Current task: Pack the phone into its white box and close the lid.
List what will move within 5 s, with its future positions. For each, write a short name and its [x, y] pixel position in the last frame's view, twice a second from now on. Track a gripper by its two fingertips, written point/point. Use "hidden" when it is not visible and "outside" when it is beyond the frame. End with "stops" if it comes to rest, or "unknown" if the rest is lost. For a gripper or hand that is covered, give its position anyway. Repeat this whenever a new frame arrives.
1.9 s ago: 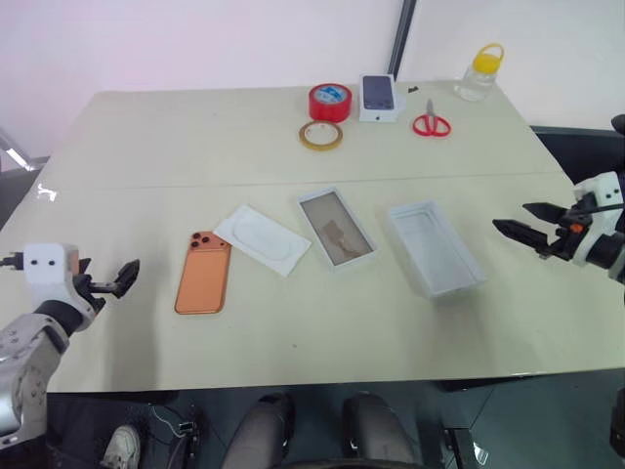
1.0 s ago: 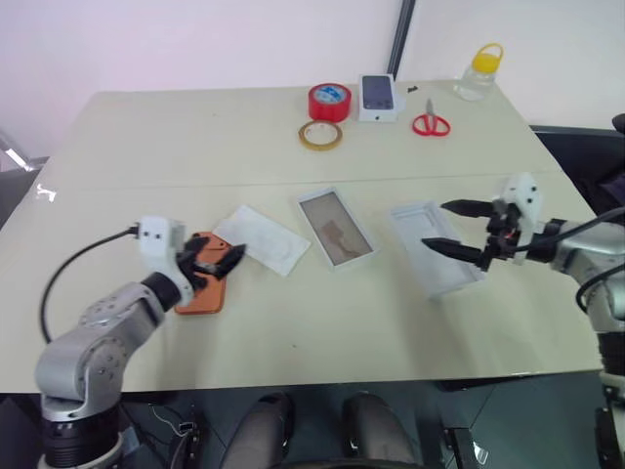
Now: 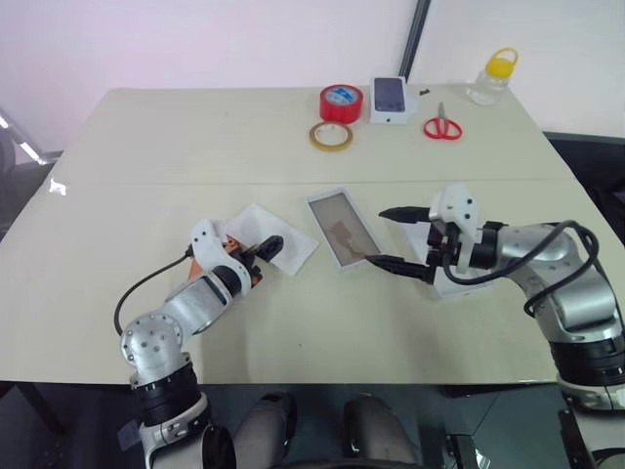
white paper insert: [270, 238] [279, 232] [266, 225] [252, 218] [242, 204] [253, 206] [274, 221] [296, 238] [310, 248] stops
white box base with brown interior: [337, 229] [337, 229] [341, 229] [348, 232] [317, 253] [313, 250] [313, 248] stops
left gripper: [282, 238]/[272, 251] [276, 249]/[278, 254] [261, 242]/[264, 248] [247, 235]/[249, 242] [236, 221]/[237, 229] [246, 222]/[245, 230] [267, 225]/[264, 234] [289, 229]/[285, 237] [280, 235]/[272, 237] [247, 269]/[225, 248] [246, 282]/[223, 260]
right gripper: [364, 257]/[378, 214] [363, 259]/[379, 218] [359, 269]/[366, 240] [356, 276]/[356, 262] [318, 294]/[319, 288] [308, 288]/[309, 263] [319, 278]/[321, 249] [333, 268]/[337, 240] [328, 248]/[332, 232] [297, 241]/[298, 234] [290, 235]/[291, 230]

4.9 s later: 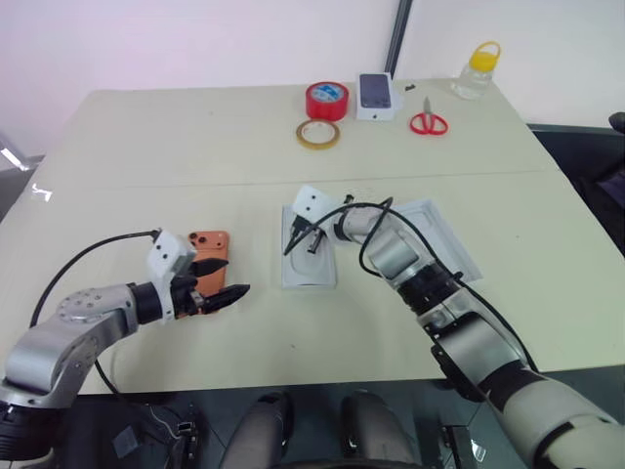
orange phone: [204, 273] [204, 273] [204, 273] [211, 272] [222, 270] [222, 268] [223, 269] [233, 265] [241, 229] [293, 225] [311, 238]
left gripper: [250, 286]/[228, 262] [229, 266]/[201, 252] [211, 257]/[190, 255] [214, 263]/[207, 271] [231, 264]/[223, 273] [237, 261]/[228, 271] [233, 266]/[228, 274] [240, 268]/[234, 276] [248, 235]/[242, 244] [298, 229]/[292, 237] [316, 233]/[310, 239]
right gripper: [292, 237]/[293, 232] [282, 226]/[284, 222] [261, 244]/[263, 240] [237, 281]/[238, 276] [236, 280]/[237, 274] [237, 278]/[238, 272] [238, 278]/[239, 273] [252, 261]/[253, 256] [295, 226]/[296, 222] [337, 236]/[339, 233] [349, 237]/[350, 234]

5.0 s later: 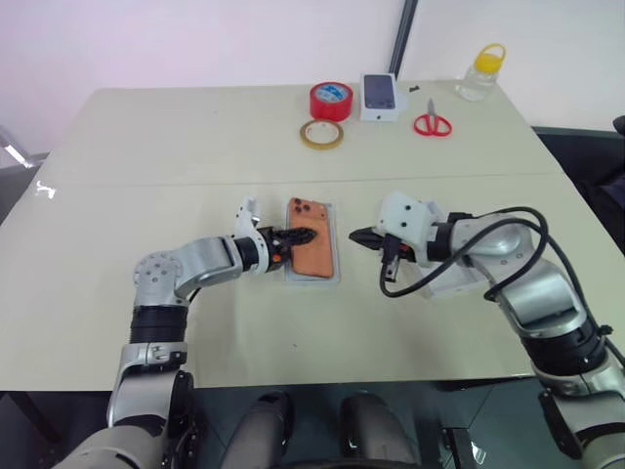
orange phone: [311, 238] [311, 240] [313, 242] [315, 245] [326, 252] [360, 273] [372, 280] stops
white box base with brown interior: [311, 244] [311, 244] [314, 246] [317, 247] [328, 254] [362, 275] [374, 282] stops
white box lid with orange phone picture: [436, 248] [436, 248] [436, 248] [436, 248] [436, 248] [436, 248] [436, 248] [436, 248] [436, 248] [429, 233] [325, 237]
left gripper: [316, 233]/[310, 239] [316, 231]/[311, 237] [307, 235]/[303, 241] [298, 240]/[295, 244] [298, 249]/[296, 253] [331, 269]/[329, 272] [339, 271]/[337, 274] [321, 254]/[320, 258] [308, 268]/[306, 272] [303, 267]/[301, 271] [269, 223]/[267, 227]
right gripper: [349, 237]/[350, 234] [349, 234]/[350, 232] [345, 236]/[346, 233] [341, 238]/[342, 234] [346, 243]/[347, 239] [379, 264]/[380, 260] [395, 269]/[396, 265] [401, 265]/[416, 250] [401, 261]/[424, 248] [404, 242]/[417, 236] [319, 239]/[328, 241]

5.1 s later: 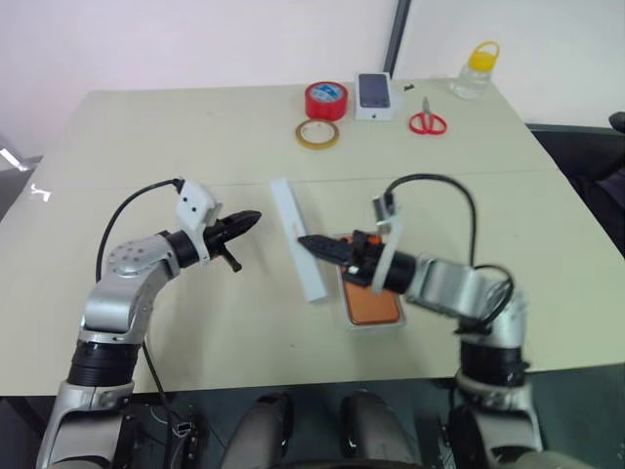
white box lid with orange phone picture: [299, 239] [321, 250] [344, 261] [355, 266] [364, 268] [376, 272] [378, 276] stops
left gripper: [261, 213]/[259, 217] [295, 231]/[293, 234] [329, 248]/[327, 252] [311, 240]/[309, 244] [326, 253]/[324, 256] [341, 264]/[339, 267] [344, 268]/[342, 271] [342, 271]/[340, 274] [323, 251]/[321, 254] [358, 249]/[356, 252] [273, 232]/[271, 235]
right gripper: [298, 239]/[306, 243] [335, 234]/[341, 235] [373, 228]/[376, 226] [395, 238]/[397, 234] [394, 254]/[395, 250] [400, 259]/[402, 255] [402, 264]/[403, 260] [397, 270]/[399, 266] [411, 261]/[413, 258] [399, 309]/[400, 306] [425, 251]/[427, 248]

